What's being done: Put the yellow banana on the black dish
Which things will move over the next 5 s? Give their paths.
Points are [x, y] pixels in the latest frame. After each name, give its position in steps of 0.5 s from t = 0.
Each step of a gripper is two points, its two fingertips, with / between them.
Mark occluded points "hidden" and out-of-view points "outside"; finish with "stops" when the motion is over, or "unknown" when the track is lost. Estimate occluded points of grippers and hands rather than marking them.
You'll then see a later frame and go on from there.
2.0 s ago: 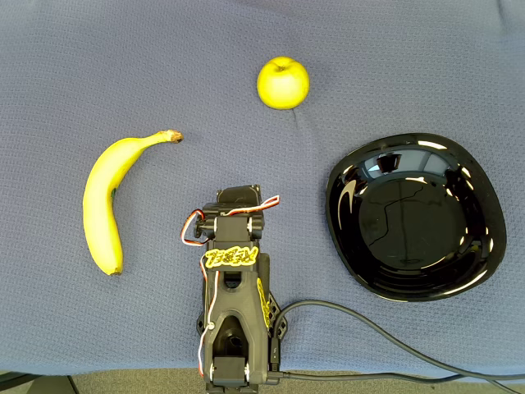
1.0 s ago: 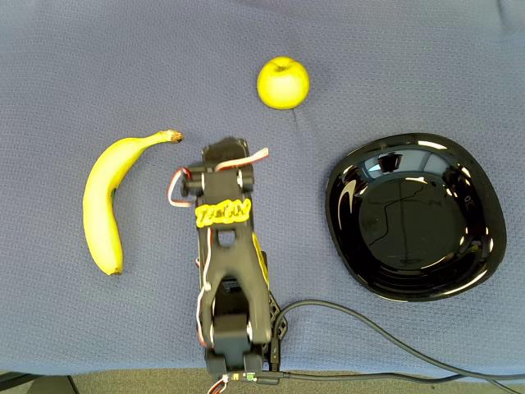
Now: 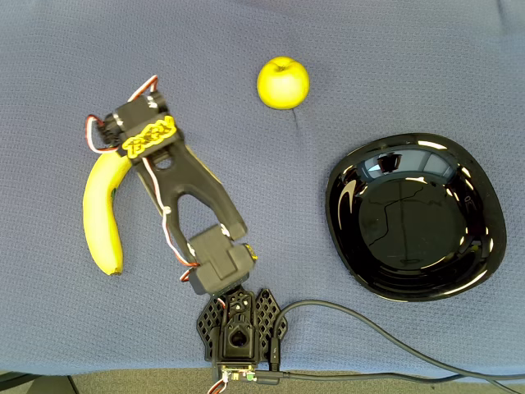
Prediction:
yellow banana: [107, 188] [107, 188] [107, 188] [107, 188] [107, 188] [107, 188] [107, 188] [107, 188] [108, 189] [109, 185] [118, 173]
black robot gripper: [151, 148]/[156, 155] [131, 148]/[140, 161] [106, 156]/[127, 178] [95, 161]/[125, 186] [95, 162]/[128, 188] [93, 163]/[129, 191] [85, 168]/[124, 193] [87, 172]/[121, 195] [89, 175]/[116, 191] [89, 171]/[115, 188] [98, 159]/[123, 178]

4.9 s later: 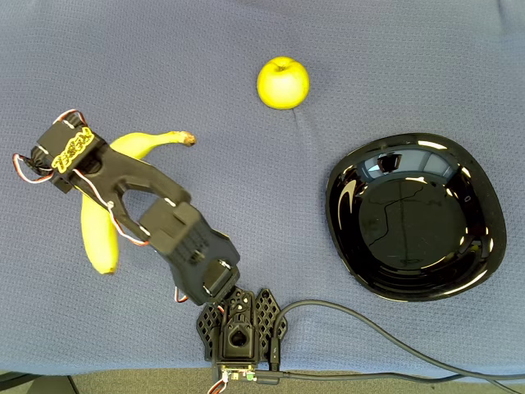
yellow banana: [109, 182] [153, 136] [262, 121] [312, 162] [362, 186] [393, 212] [420, 214] [444, 210] [443, 204] stops
black robot gripper: [88, 168]/[115, 185] [141, 123]/[157, 149] [241, 99]/[241, 131] [291, 134]/[280, 165] [347, 152]/[326, 179] [386, 174]/[360, 198] [415, 179]/[390, 200] [439, 178]/[415, 199] [437, 174]/[415, 196] [439, 173]/[414, 197] [441, 175]/[405, 209]

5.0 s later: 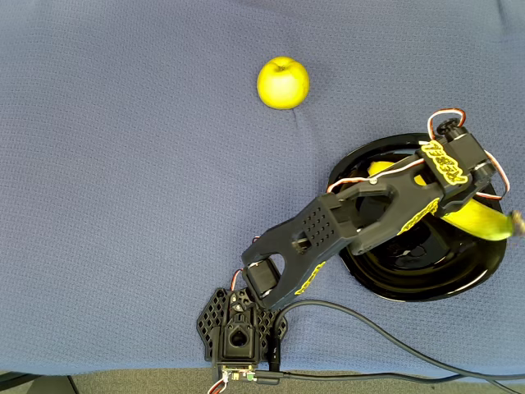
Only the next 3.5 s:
black robot gripper: [441, 175]/[405, 209] [439, 174]/[402, 212] [436, 171]/[400, 208] [409, 155]/[380, 190] [314, 150]/[301, 175] [249, 185]/[246, 197] [237, 197]/[237, 206] [236, 200]/[236, 209]

